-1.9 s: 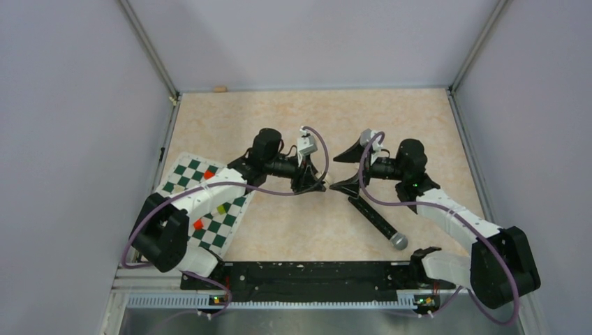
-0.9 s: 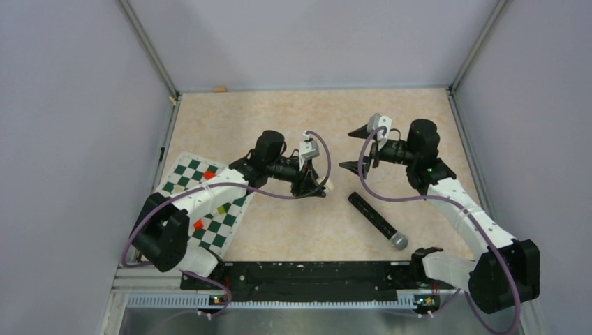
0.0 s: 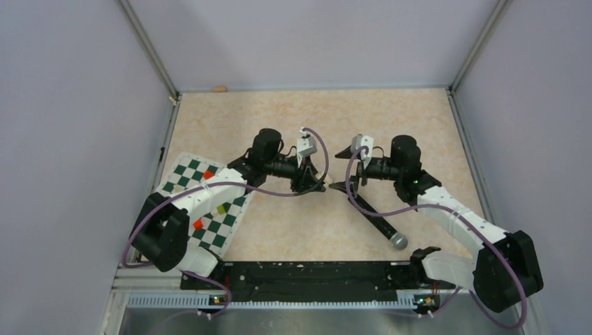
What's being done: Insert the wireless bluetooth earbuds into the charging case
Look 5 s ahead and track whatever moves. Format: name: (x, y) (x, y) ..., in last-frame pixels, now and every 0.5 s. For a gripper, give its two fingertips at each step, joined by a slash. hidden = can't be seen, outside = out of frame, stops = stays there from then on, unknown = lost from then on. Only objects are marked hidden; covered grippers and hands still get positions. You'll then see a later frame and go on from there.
robot's right gripper: (330, 183)/(336, 156) (332, 179)/(339, 153) (333, 173)/(343, 147) (335, 173)/(342, 145) (360, 137)/(367, 110) (359, 156)/(368, 134) (362, 161)/(372, 140) (362, 167)/(371, 146) (360, 173)/(369, 152) (357, 160)/(369, 140) (359, 172)/(370, 153)

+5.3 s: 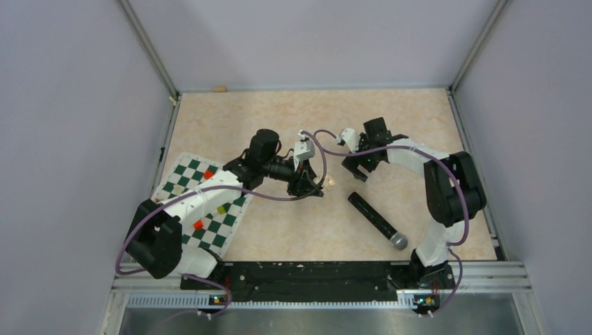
robot's right gripper: (356, 177)/(366, 159) (354, 171)/(364, 157) (354, 169)/(360, 163) (351, 170)/(355, 168) (352, 172)/(355, 170) (350, 173)/(351, 172) (352, 167)/(354, 165) (356, 176)/(362, 166) (349, 180)/(356, 165) (342, 178)/(350, 163) (351, 176)/(358, 167)

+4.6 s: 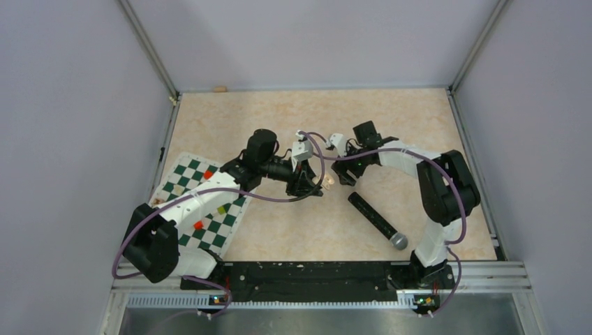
beige earbud charging case: (327, 182) (327, 182) (327, 182) (327, 182) (327, 182) (327, 182) (327, 181) (324, 176) (320, 168) stops
small beige earbud: hidden hidden (348, 178) (347, 178) (346, 178) (346, 177) (348, 168) (352, 150) (343, 157) (330, 169) (329, 166)
robot's left gripper: (323, 188)/(323, 194) (323, 188)/(323, 194) (323, 188)/(323, 194) (323, 188)/(323, 194) (323, 188)/(323, 194) (323, 188)/(323, 194) (323, 188)/(323, 193) (321, 180)/(322, 185) (317, 171)/(319, 176) stops
robot's right gripper: (342, 182)/(349, 168) (349, 177)/(356, 169) (348, 177)/(352, 171) (346, 176)/(350, 171) (345, 176)/(348, 172) (346, 175)/(348, 173) (348, 170)/(350, 168) (354, 142)/(356, 139) (343, 161)/(344, 158) (332, 167)/(333, 163) (329, 164)/(331, 160)

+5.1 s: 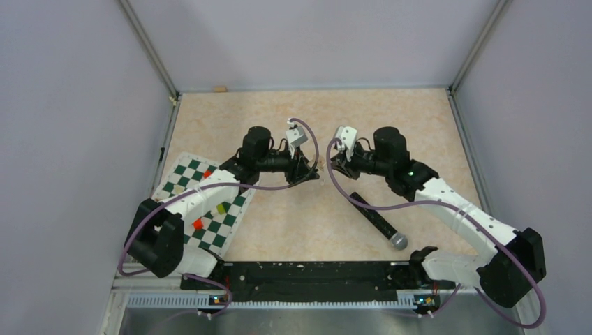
beige earbud charging case: (319, 165) (319, 165) (319, 165) (319, 166) (318, 165) (307, 160) (288, 156) (279, 159) (272, 155) stops
small beige earbud: (328, 166) (327, 166) (325, 166) (325, 167) (323, 165) (318, 149) (303, 139) (282, 162) (277, 159) hidden hidden
robot's left gripper: (317, 171)/(320, 176) (317, 171)/(319, 176) (317, 171)/(319, 176) (317, 173)/(319, 178) (315, 171)/(318, 175) (310, 165)/(312, 170) (292, 159)/(294, 166) (284, 156)/(287, 163) (280, 154)/(283, 160) stops
robot's right gripper: (329, 164)/(330, 160) (328, 163)/(330, 160) (327, 163)/(329, 160) (327, 166)/(329, 162) (326, 167)/(327, 163) (324, 149)/(326, 145) (304, 136)/(305, 131) (300, 144)/(301, 139) (295, 145)/(295, 141) (286, 149)/(286, 145) (286, 151)/(287, 146)

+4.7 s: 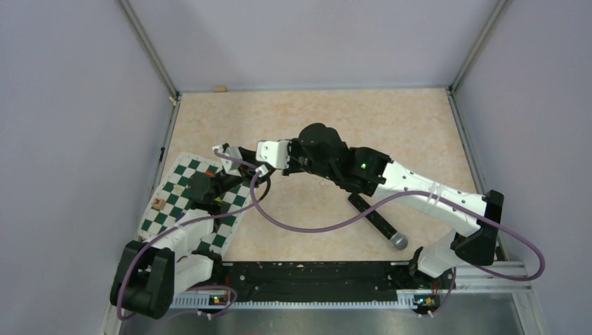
robot's right gripper: (286, 149)/(287, 145) (286, 151)/(286, 147) (283, 154)/(283, 149) (284, 152)/(285, 148) (285, 152)/(286, 148) (285, 152)/(285, 148) (284, 153)/(285, 149) (283, 153)/(283, 149) (278, 157)/(278, 151) (277, 159)/(279, 144) (289, 139)/(297, 113)

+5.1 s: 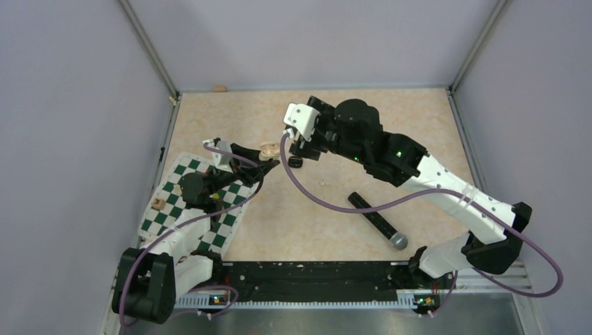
robot's right gripper: (294, 139)/(305, 112) (287, 156)/(294, 130) (281, 157)/(289, 130) (277, 158)/(284, 131) (274, 157)/(281, 130) (272, 156)/(280, 129) (266, 148)/(273, 121) (303, 147)/(314, 114) (327, 172)/(337, 147) (327, 176)/(340, 156) (322, 176)/(334, 156)

